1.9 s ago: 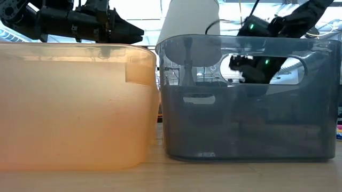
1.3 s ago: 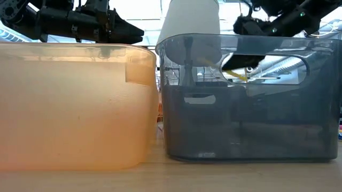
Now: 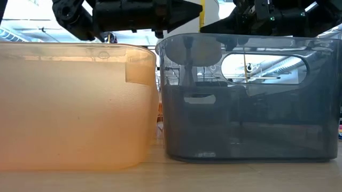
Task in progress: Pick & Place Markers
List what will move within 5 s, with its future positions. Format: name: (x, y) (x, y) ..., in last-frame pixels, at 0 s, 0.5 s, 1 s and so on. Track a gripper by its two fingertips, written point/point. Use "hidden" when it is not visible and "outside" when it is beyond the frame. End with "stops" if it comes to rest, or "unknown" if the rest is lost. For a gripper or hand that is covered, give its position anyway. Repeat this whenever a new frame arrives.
yellow marker: (202, 19) (201, 18) (201, 17) (201, 17) (184, 14) hidden hidden hidden hidden hidden hidden
robot's left gripper: (199, 12)/(201, 7) (198, 17)/(201, 13) (206, 16)/(209, 12) (208, 15)/(209, 13) (192, 9)/(192, 8) (148, 59)/(149, 58) (139, 74)/(144, 67) (139, 75)/(146, 65) (140, 74)/(146, 65) (143, 61)/(146, 51) (129, 11)/outside
robot's right gripper: (200, 30)/(200, 31) (201, 27)/(201, 28) (201, 27)/(201, 28) (201, 28)/(201, 29) (204, 33)/(202, 38) (212, 25)/(209, 33) (219, 26)/(215, 34) (219, 28)/(216, 35) (220, 30)/(216, 37) (228, 29)/(224, 37) (246, 51)/(242, 59)

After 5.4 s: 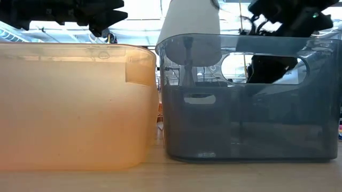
orange marker: hidden hidden hidden hidden hidden (223, 69) (203, 16) (203, 16) (203, 16) (161, 29) (130, 38)
robot's left gripper: (128, 14)/(124, 4) (128, 19)/(124, 10) (128, 21)/(124, 12) (128, 22)/(124, 13) (128, 23)/(124, 15) (130, 23)/(126, 15) (155, 14)/(154, 6) (203, 1)/outside (214, 5)/(215, 3) outside (119, 43)/(119, 38)
robot's right gripper: (243, 97)/(242, 98) (249, 122)/(249, 120) (252, 131)/(251, 129) (259, 134)/(258, 132) (257, 117)/(257, 116) (219, 72)/(220, 72) (200, 18)/(199, 20) (201, 15)/(200, 17) (201, 16)/(200, 18) (205, 31)/(202, 37) (214, 20)/(211, 27)

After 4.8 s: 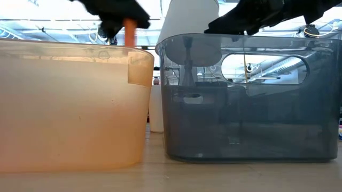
robot's left gripper: (147, 26)/(147, 21) (90, 81)/(85, 68) (108, 83)/(93, 59) (143, 65)/(139, 42) (166, 34)/(163, 15) (168, 39)/(168, 24) (167, 41)/(168, 27) (166, 43)/(166, 29) stops
robot's right gripper: (209, 25)/(206, 31) (220, 20)/(217, 28) (225, 35)/(222, 40) (242, 73)/(236, 75) (240, 87)/(237, 86) (225, 113)/(224, 113) (203, 123)/(203, 123) (221, 123)/(221, 123) (254, 79)/(254, 79) (282, 94)/(282, 94) (301, 101)/(301, 101)

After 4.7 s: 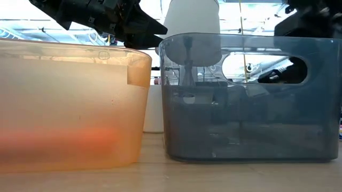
robot's left gripper: (166, 43)/(166, 32) (167, 43)/(166, 31) (166, 43)/(166, 31) (166, 43)/(166, 31) (166, 43)/(166, 32) (166, 43)/(166, 32) (166, 44)/(166, 33) (166, 45)/(166, 34) (166, 45)/(166, 34) (166, 44)/(166, 33) (172, 18)/(174, 6)
robot's right gripper: (303, 112)/(303, 112) (282, 114)/(282, 114) (262, 120)/(262, 120) (264, 133)/(264, 133) (242, 94)/(242, 94) (256, 115)/(248, 112) (259, 126)/(250, 122) (270, 139)/(261, 135) (269, 143)/(267, 141) (242, 79)/(241, 79) outside/(210, 0)

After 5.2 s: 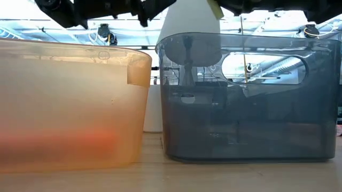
pale yellow-green marker: (212, 3) (207, 4) (207, 5) (208, 4) (181, 3) hidden hidden hidden hidden hidden hidden
robot's left gripper: outside outside outside outside outside (140, 5)/outside (105, 54)/(97, 38) (131, 52)/(117, 28) (147, 14)/(145, 2) (150, 15)/(149, 3) (150, 12)/(150, 2)
robot's right gripper: outside outside outside outside outside/(199, 1) outside outside (227, 10)/(232, 10) (254, 81)/(254, 81) (258, 108)/(257, 107) (256, 119)/(255, 117)

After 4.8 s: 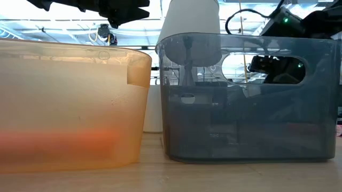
purple marker: hidden hidden hidden hidden (213, 27) (210, 11) (188, 17) (185, 14) (183, 15) (170, 7) (108, 27)
robot's left gripper: (150, 14)/(149, 4) (150, 16)/(150, 7) (150, 21)/(150, 12) (150, 20)/(150, 12) (158, 10)/(160, 1) (181, 6)/outside (185, 1)/outside (185, 1)/outside outside outside (88, 51)/(84, 43)
robot's right gripper: (256, 116)/(255, 114) (256, 129)/(254, 126) (257, 133)/(256, 132) (228, 92)/(227, 92) outside/(207, 1) outside (182, 9)/(182, 11) (177, 4)/(177, 6) (177, 6)/(177, 8) (180, 23)/(179, 28) (202, 2)/(199, 8)

